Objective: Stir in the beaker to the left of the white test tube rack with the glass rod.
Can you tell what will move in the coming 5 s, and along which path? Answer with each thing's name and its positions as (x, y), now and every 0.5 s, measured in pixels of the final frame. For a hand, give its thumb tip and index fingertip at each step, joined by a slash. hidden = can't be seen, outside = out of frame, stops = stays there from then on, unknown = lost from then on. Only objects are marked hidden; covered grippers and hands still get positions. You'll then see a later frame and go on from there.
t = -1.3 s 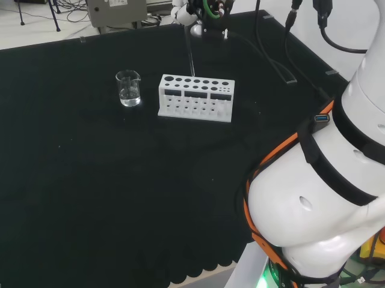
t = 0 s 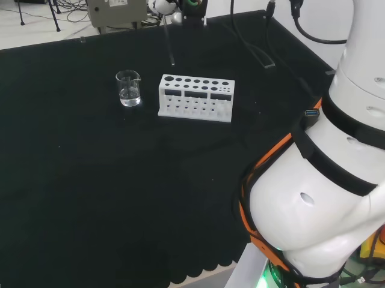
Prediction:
glass stirring rod: (167, 34) (152, 29) (135, 25) (125, 29) (119, 39) (120, 47) (124, 51) (128, 55) (132, 60) (126, 65) (119, 64)
five-fingered robot hand: (161, 9)/(153, 5) (146, 3)/(138, 1) (128, 0)/(121, 0) (118, 2)/(110, 0) (112, 11)/(104, 9) (113, 17)/(105, 14) (119, 22)/(111, 20) (125, 28)/(117, 26) (130, 34)/(123, 33) (124, 39)/(115, 38) (115, 38)/(106, 37)

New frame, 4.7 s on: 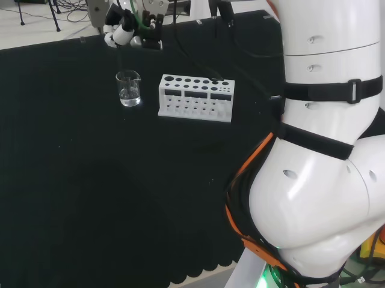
glass stirring rod: (120, 66) (117, 63) (124, 55) (131, 61) (126, 62) (117, 55) (121, 47) (133, 59) (126, 59) (114, 58) (122, 58)
five-fingered robot hand: (118, 40)/(109, 39) (112, 37)/(104, 35) (121, 29)/(112, 28) (129, 36)/(120, 35) (122, 36)/(113, 35) (112, 28)/(103, 27) (116, 20)/(107, 19) (132, 33)/(124, 32) (123, 32)/(114, 32) (108, 32)/(99, 31) (119, 32)/(111, 31)

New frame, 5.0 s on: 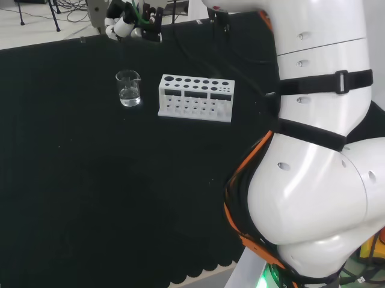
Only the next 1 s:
glass stirring rod: (122, 58) (131, 58) (131, 54)
five-fingered robot hand: (119, 32)/(111, 31) (129, 32)/(121, 32) (129, 28)/(120, 27)

